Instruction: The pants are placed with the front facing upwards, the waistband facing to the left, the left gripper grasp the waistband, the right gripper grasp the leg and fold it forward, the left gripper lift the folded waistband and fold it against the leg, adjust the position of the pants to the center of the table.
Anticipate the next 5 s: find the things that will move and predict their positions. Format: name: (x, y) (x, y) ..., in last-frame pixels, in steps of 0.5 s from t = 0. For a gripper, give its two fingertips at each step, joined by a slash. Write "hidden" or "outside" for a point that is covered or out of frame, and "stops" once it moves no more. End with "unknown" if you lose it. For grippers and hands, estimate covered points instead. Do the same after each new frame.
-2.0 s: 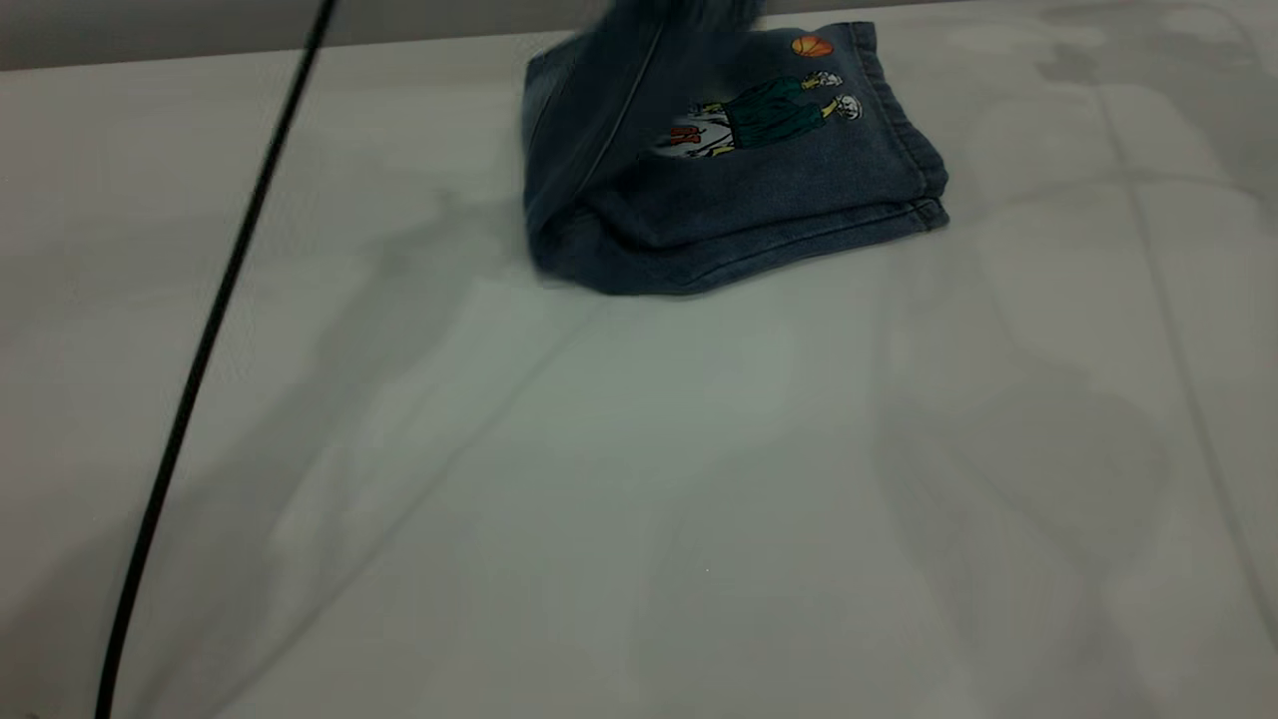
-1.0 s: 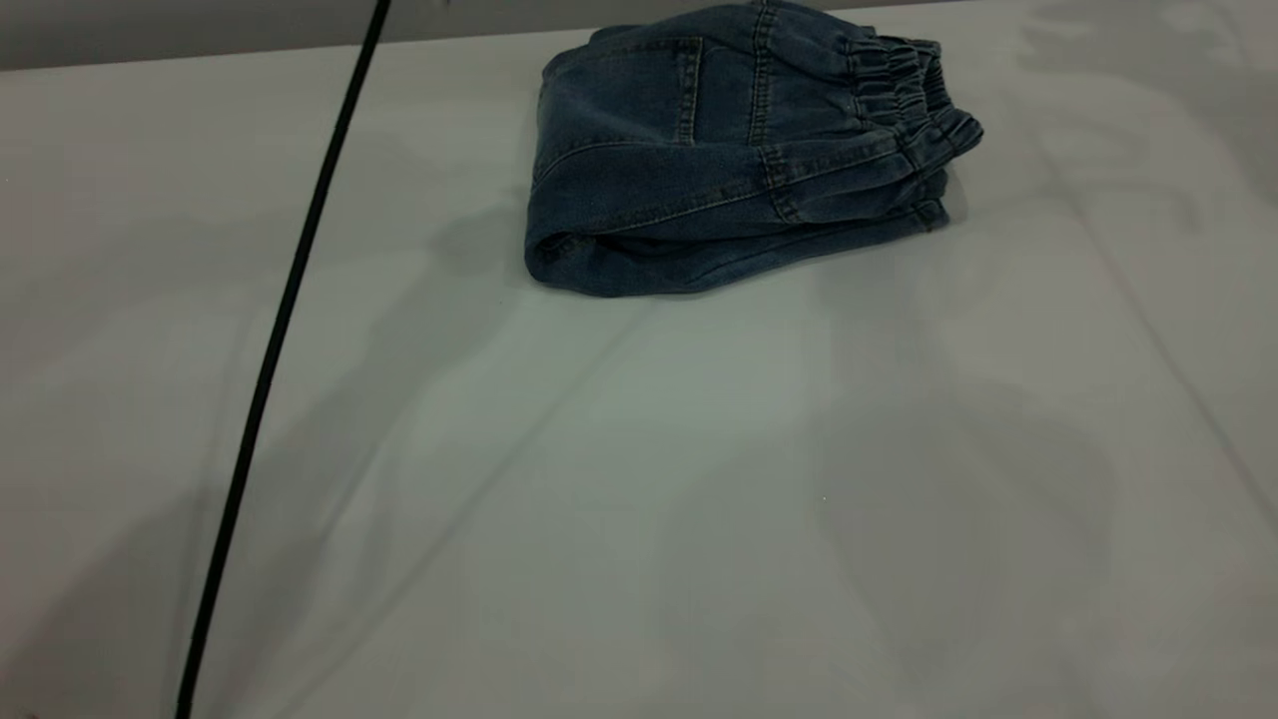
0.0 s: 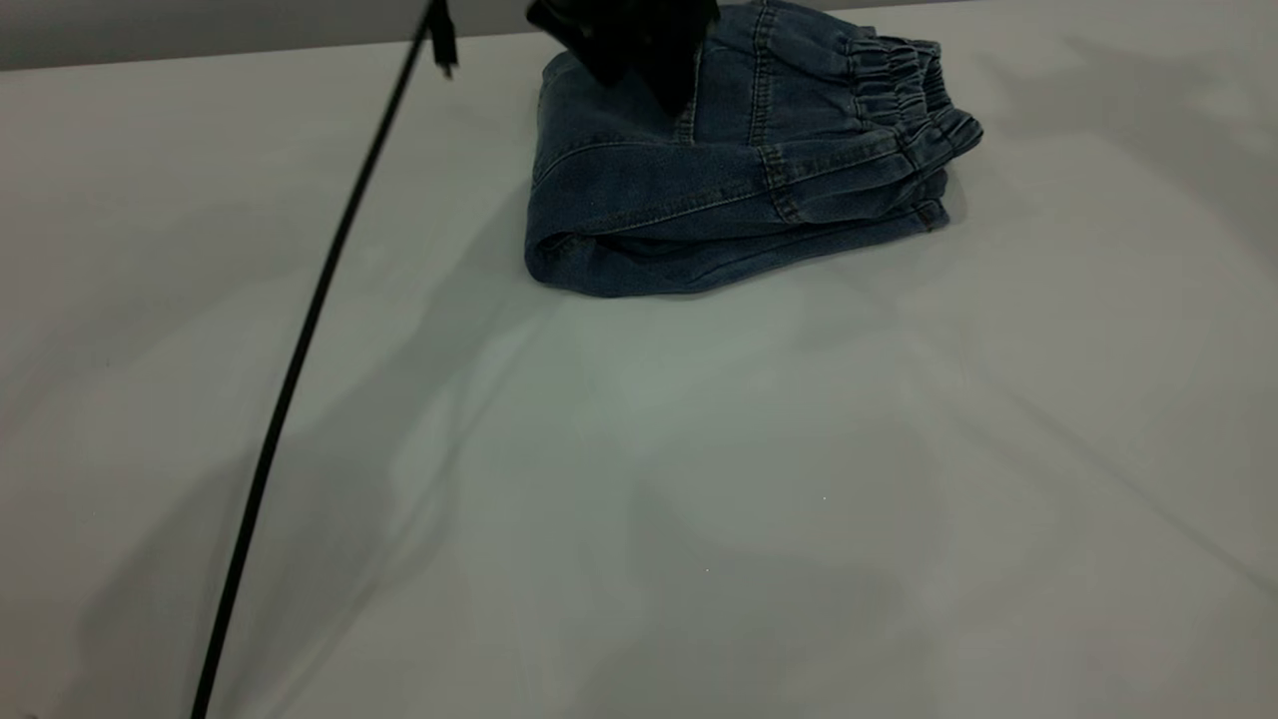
blue denim pants: (735, 146) (732, 155) (706, 193) (667, 234) (675, 208) stops
robot's left gripper: (611, 88)/(664, 108) (629, 165)/(675, 190) (596, 234)/(641, 259) (528, 282)/(580, 304) (568, 164)/(624, 182) outside outside outside outside outside outside

